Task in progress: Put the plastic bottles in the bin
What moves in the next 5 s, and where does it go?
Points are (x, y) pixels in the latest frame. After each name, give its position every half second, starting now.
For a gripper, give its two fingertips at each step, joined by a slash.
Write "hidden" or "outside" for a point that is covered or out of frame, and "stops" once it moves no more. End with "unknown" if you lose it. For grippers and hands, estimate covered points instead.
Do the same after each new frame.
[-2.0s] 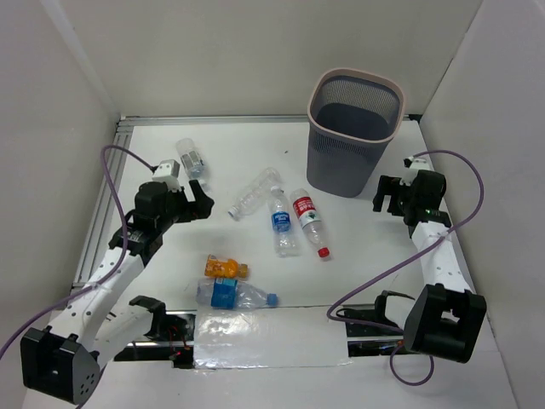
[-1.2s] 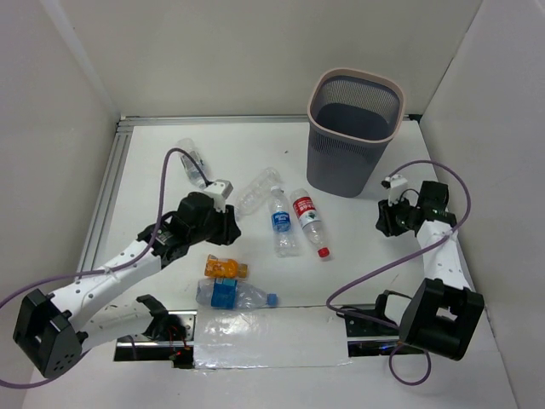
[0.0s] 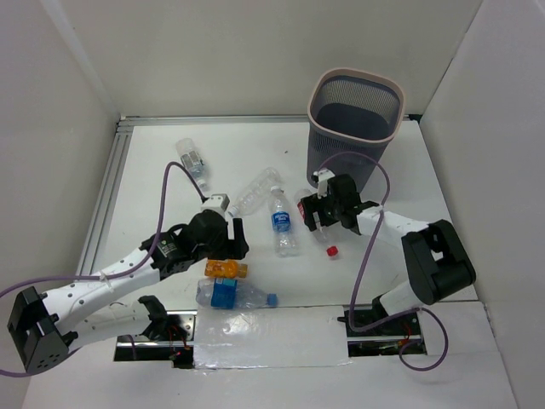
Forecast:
red-label bottle with red cap: (315, 221) (315, 218) (314, 125) (349, 81) (341, 135) stops
clear bottle with pale label: (192, 162) (192, 162) (192, 162) (192, 162) (192, 162) (197, 157) (244, 105) (295, 71) (347, 114) hidden hidden
blue-label bottle with white cap: (282, 222) (282, 222) (274, 224) stops
robot's left gripper: (222, 246)/(248, 247) (225, 224)/(251, 221) (191, 197)/(212, 182) (187, 173)/(210, 161) (183, 174)/(207, 166) (184, 172)/(207, 166) (202, 156)/(219, 152) (305, 61)/(322, 65) (334, 96)/(357, 100) (319, 70)/(346, 77) (210, 189)/(238, 189)
robot's right gripper: (305, 221)/(326, 212) (306, 223)/(317, 216) (275, 156)/(284, 139) (337, 84)/(357, 74) (349, 92)/(375, 78) (336, 120)/(360, 102) (330, 156)/(330, 155) (331, 194)/(331, 193) (325, 213)/(340, 185) (314, 213)/(321, 200) (270, 216)/(289, 199)

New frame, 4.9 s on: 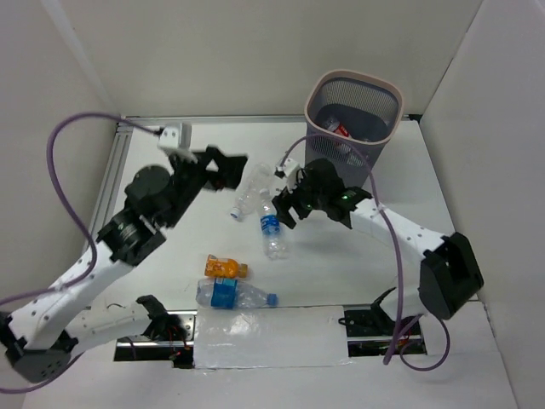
blue-label bottle with white cap: (271, 225) (272, 225) (289, 198) (327, 91) (343, 114) (344, 138) (344, 142) stops
clear unlabelled bottle: (252, 190) (252, 190) (232, 188) (225, 186) (230, 182) (233, 185) (231, 184) (241, 161) (296, 49) (336, 70) hidden
robot's left gripper: (218, 152)/(248, 155) (187, 241)/(214, 234) (199, 230)/(227, 226) (191, 174)/(218, 171) (199, 168)/(225, 170) (225, 167)/(248, 173) (225, 174)/(246, 181) (235, 165)/(247, 169) (296, 37)/(310, 44) (340, 67)/(356, 69) (331, 68)/(356, 74)
robot's right gripper: (277, 218)/(293, 198) (259, 222)/(280, 210) (266, 210)/(275, 201) (298, 85)/(312, 71) (343, 86)/(371, 76) (343, 102)/(371, 87) (335, 120)/(361, 103) (350, 120)/(367, 105) (356, 167)/(356, 167) (345, 214)/(353, 199) (337, 221)/(346, 197)

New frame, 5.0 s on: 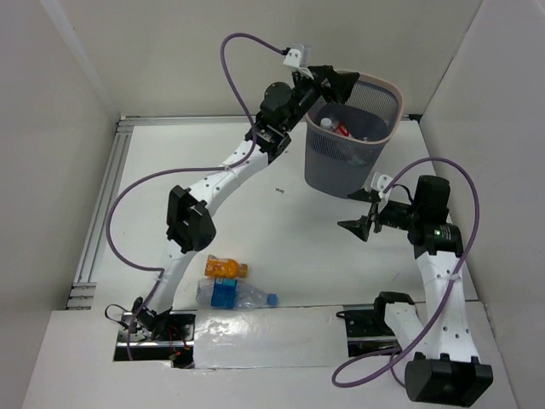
small orange bottle: (225, 268) (225, 268) (225, 269) (224, 267) (218, 238) (240, 169) (317, 106) (340, 134) (341, 151) stops
wide blue-label bottle with blue cap: (235, 295) (235, 295) (235, 296) (233, 297) (231, 296) (230, 296) (230, 296) (230, 296) (229, 296) (246, 271) (277, 167)
robot's left gripper: (333, 66)/(357, 72) (200, 149)/(230, 159) (181, 228)/(208, 227) (175, 228)/(201, 227) (171, 229)/(196, 231) (205, 227)/(225, 245) (250, 239)/(262, 267) (263, 271)/(267, 301) (249, 279)/(250, 308) (250, 281)/(250, 286) (296, 145)/(299, 148)
robot's right gripper: (338, 221)/(348, 196) (286, 247)/(288, 225) (248, 269)/(248, 246) (236, 282)/(235, 260) (227, 274)/(228, 258) (228, 172)/(232, 155) (318, 96)/(335, 84) (345, 119)/(369, 105) (364, 124)/(388, 109) (360, 136)/(381, 120) (369, 137)/(369, 137)

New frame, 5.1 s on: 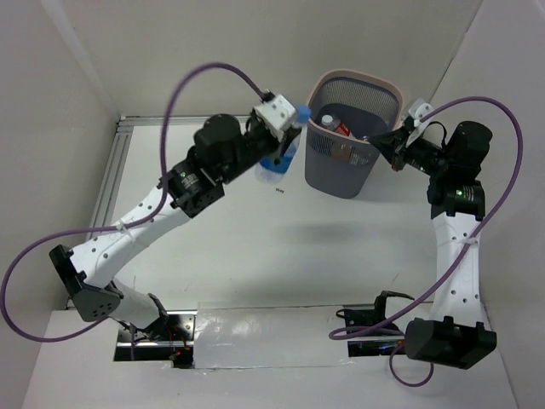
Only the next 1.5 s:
wide blue-label bottle with blue cap: (282, 147) (334, 70) (331, 119) (324, 134)
robot's left gripper: (297, 125)/(300, 128) (330, 44)/(334, 45) (323, 67)/(349, 71) (279, 81)/(306, 95)
robot's right gripper: (370, 138)/(370, 138) (363, 174)/(364, 173) (352, 200)/(372, 177) (359, 196)/(386, 182)

